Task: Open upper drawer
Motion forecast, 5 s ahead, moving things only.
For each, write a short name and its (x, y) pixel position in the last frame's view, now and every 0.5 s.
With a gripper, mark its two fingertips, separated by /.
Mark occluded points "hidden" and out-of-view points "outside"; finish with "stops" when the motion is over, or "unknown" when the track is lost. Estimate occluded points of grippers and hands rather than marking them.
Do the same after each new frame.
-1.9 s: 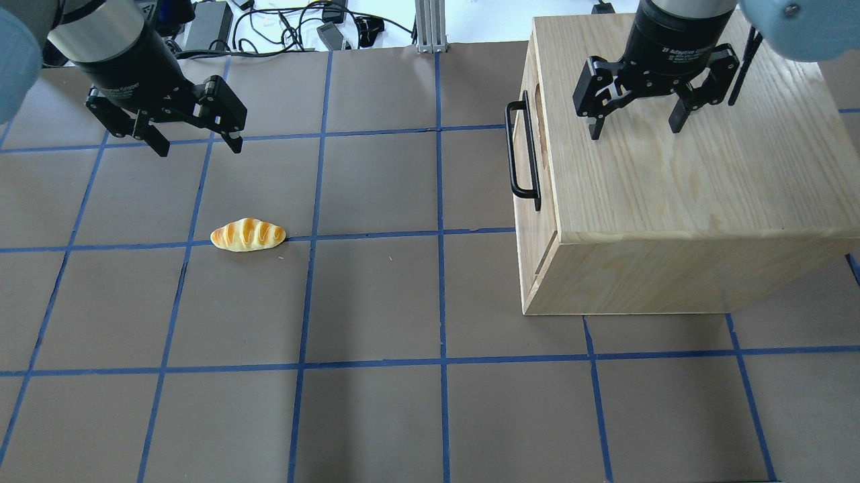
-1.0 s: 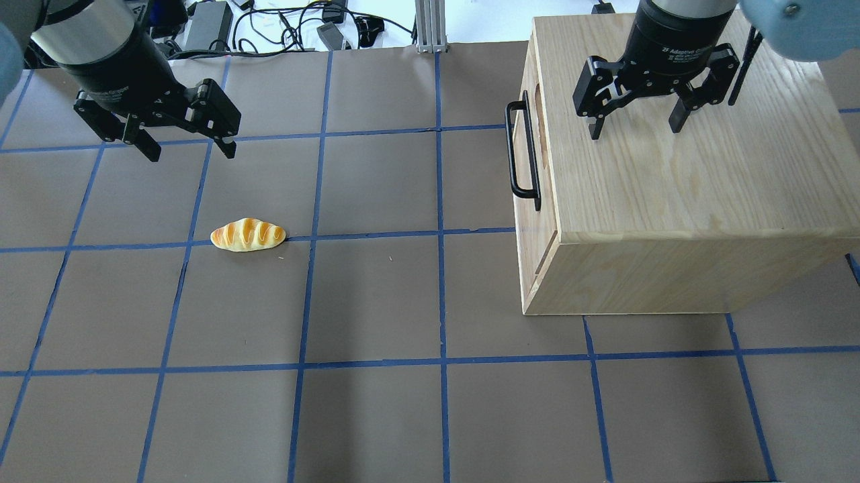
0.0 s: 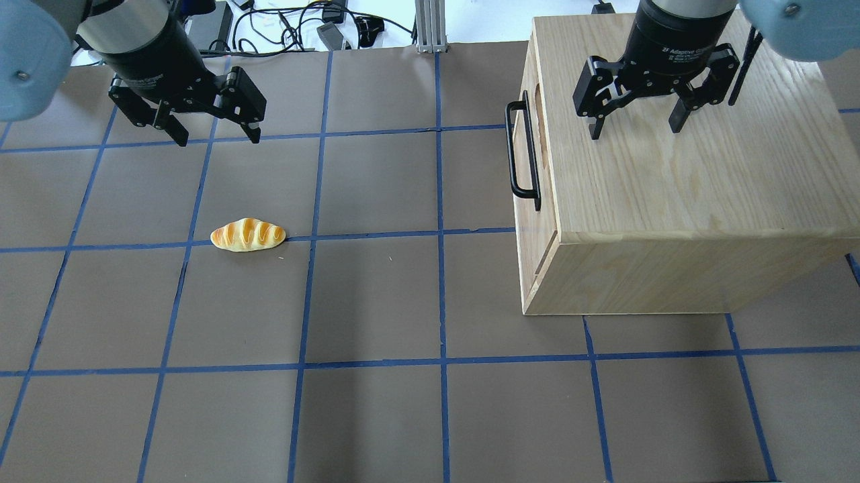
robot's left gripper: (188, 141)/(255, 139) (252, 131)/(318, 122) (353, 133)/(415, 117) (417, 140)/(476, 123) (445, 152)/(503, 136) (458, 161)/(515, 147) (464, 166)/(522, 152) (463, 165)/(520, 153) (456, 163)/(512, 153) (449, 161)/(506, 151) (438, 155)/(495, 146)

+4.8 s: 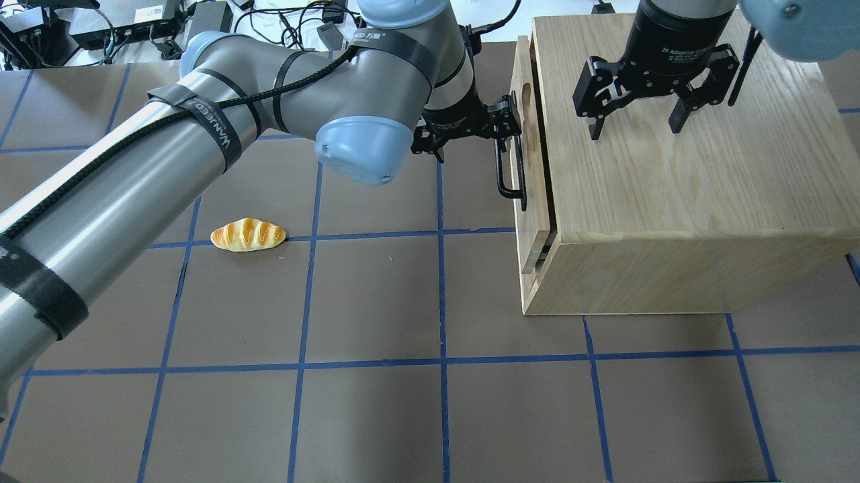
wooden drawer with black handle: (615, 152) (608, 152) (593, 153) (578, 153) (566, 153) (551, 154) (535, 154) (524, 154) (515, 155) (507, 156) (500, 156)
robot's left gripper: (444, 157)/(501, 148) (431, 152)/(487, 143) (417, 149)/(473, 140) (408, 147)/(463, 139) (399, 146)/(454, 138) (384, 143)/(439, 136) (366, 139)/(421, 132) (358, 138)/(412, 132) (349, 137)/(403, 132) (338, 135)/(392, 131) (334, 134)/(388, 131)

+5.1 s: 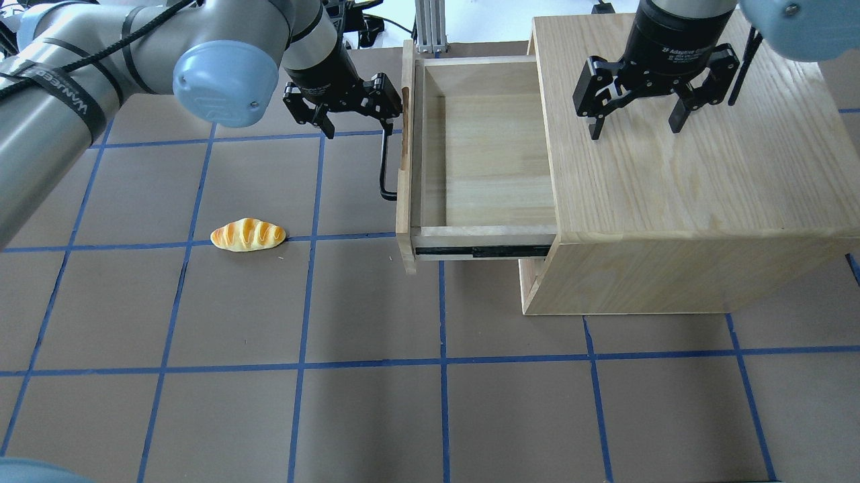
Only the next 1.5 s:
robot's left gripper: (334, 134)/(388, 131) (333, 133)/(386, 131) (310, 126)/(368, 122) (224, 118)/(287, 111)

